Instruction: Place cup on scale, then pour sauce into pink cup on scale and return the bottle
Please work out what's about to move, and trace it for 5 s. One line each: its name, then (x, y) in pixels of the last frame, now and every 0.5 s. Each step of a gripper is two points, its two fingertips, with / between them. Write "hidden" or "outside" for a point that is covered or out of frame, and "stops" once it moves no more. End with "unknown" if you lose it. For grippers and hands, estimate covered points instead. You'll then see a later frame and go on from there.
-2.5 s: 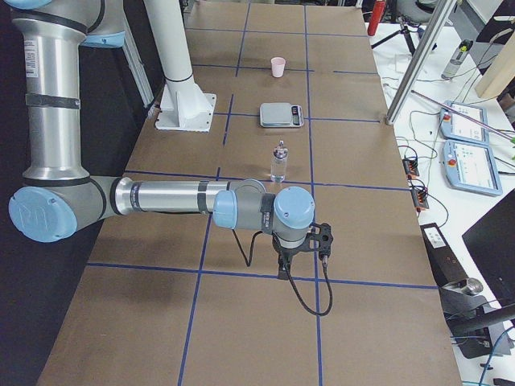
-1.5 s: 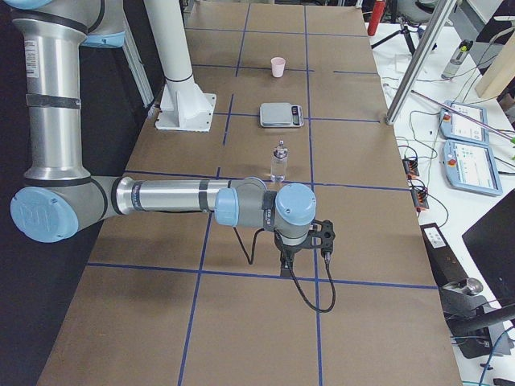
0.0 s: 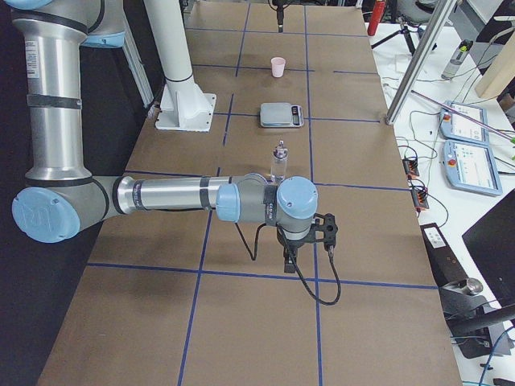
pink cup: (278, 67) (278, 67) (278, 67) (277, 66) (276, 64) (274, 62) (275, 59) (278, 76) (281, 93) (281, 99) (281, 102)
robot's left gripper: (282, 27)/(282, 34) (279, 42)/(281, 49) (276, 50)/(279, 58) (278, 57)/(280, 65) (277, 62)/(278, 66) (274, 58)/(274, 58) (274, 54)/(274, 55) (280, 76)/(280, 76) (278, 91)/(278, 91) (277, 97)/(278, 98) (277, 99)/(278, 100)
robot's right gripper: (290, 236)/(289, 266) (293, 230)/(292, 260) (292, 228)/(293, 257) (294, 226)/(295, 255) (294, 225)/(295, 254) (293, 226)/(294, 255) (292, 227)/(292, 256) (295, 224)/(293, 253) (296, 220)/(294, 249) stops

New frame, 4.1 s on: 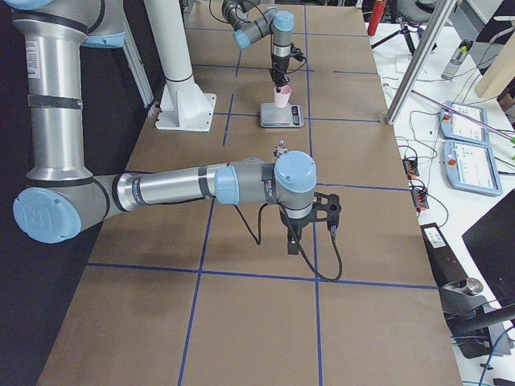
robot's left gripper: (278, 93)/(278, 93) (277, 98)/(278, 99) (276, 98)/(278, 100) (272, 76)/(279, 85) (275, 43)/(281, 53) (286, 21)/(290, 30) (292, 12)/(295, 21) (298, 3)/(299, 13) outside/(299, 3) outside outside
robot's right gripper: (297, 220)/(294, 249) (297, 219)/(294, 247) (296, 216)/(294, 245) (298, 204)/(297, 233) (293, 159)/(292, 185) (271, 124)/(269, 146) (254, 112)/(252, 132) (249, 124)/(247, 142) (256, 141)/(256, 159) (262, 151)/(263, 169) (267, 152)/(268, 169)

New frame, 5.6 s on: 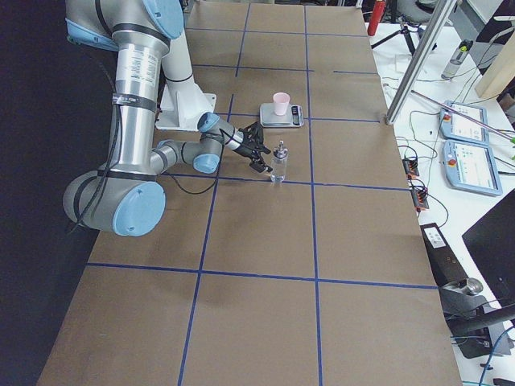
clear glass sauce bottle: (279, 162) (279, 162) (279, 162) (279, 162) (279, 162) (284, 156) (290, 149) (295, 136) (300, 115) (301, 105) (297, 104)
robot's right gripper: (270, 155)/(272, 171) (273, 158)/(274, 174) (275, 160)/(278, 175) (278, 161)/(281, 176) (281, 158)/(284, 174) (284, 158)/(287, 172) (292, 151)/(295, 161) (303, 130)/(306, 138) (305, 112)/(311, 117) (306, 108)/(312, 108) (297, 109)/(303, 105)

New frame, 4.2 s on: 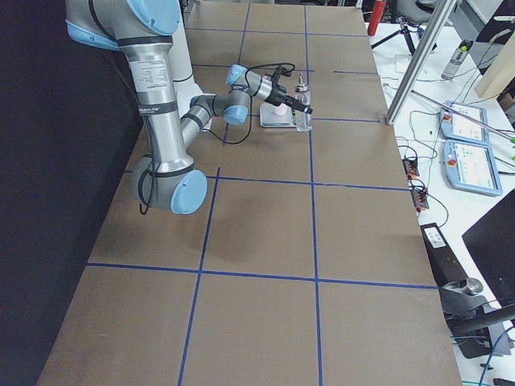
robot's right gripper: (307, 109)/(312, 112) (302, 111)/(308, 109) (295, 107)/(300, 102) (296, 110)/(300, 103) (298, 113)/(302, 104) (300, 113)/(304, 103) (302, 113)/(305, 101) (303, 112)/(306, 99) (304, 109)/(306, 94) stops

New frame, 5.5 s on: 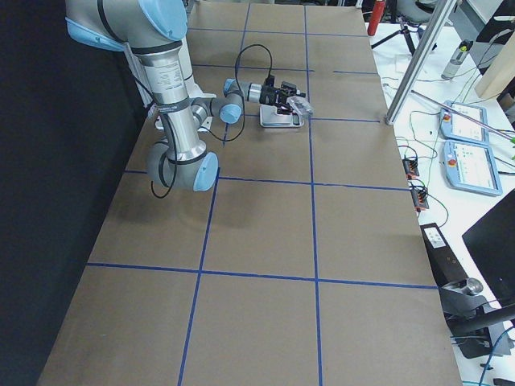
clear glass sauce bottle: (299, 104) (297, 103) (295, 103) (292, 106) (290, 116) (291, 132) (293, 148) (291, 154) (290, 161) (288, 163) (287, 164)
robot's right gripper: (303, 109)/(306, 97) (302, 111)/(305, 101) (300, 110)/(304, 104) (298, 106)/(301, 108) (294, 117)/(296, 123) (294, 134)/(295, 143) (299, 147)/(298, 157) (298, 154)/(295, 165) (296, 160)/(293, 172) (294, 163)/(291, 174) (292, 164)/(289, 175)

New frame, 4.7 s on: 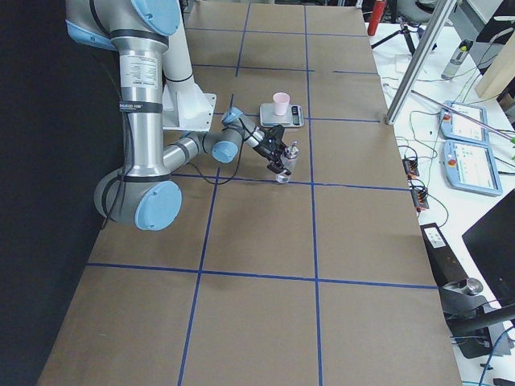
robot's right gripper: (293, 164)/(290, 175) (292, 164)/(289, 175) (292, 164)/(289, 175) (292, 162)/(288, 177) (290, 161)/(286, 176) (284, 158)/(280, 174) (272, 152)/(266, 167) (249, 141)/(243, 155) (237, 115)/(229, 130) (255, 87)/(247, 103) (286, 95)/(284, 114)

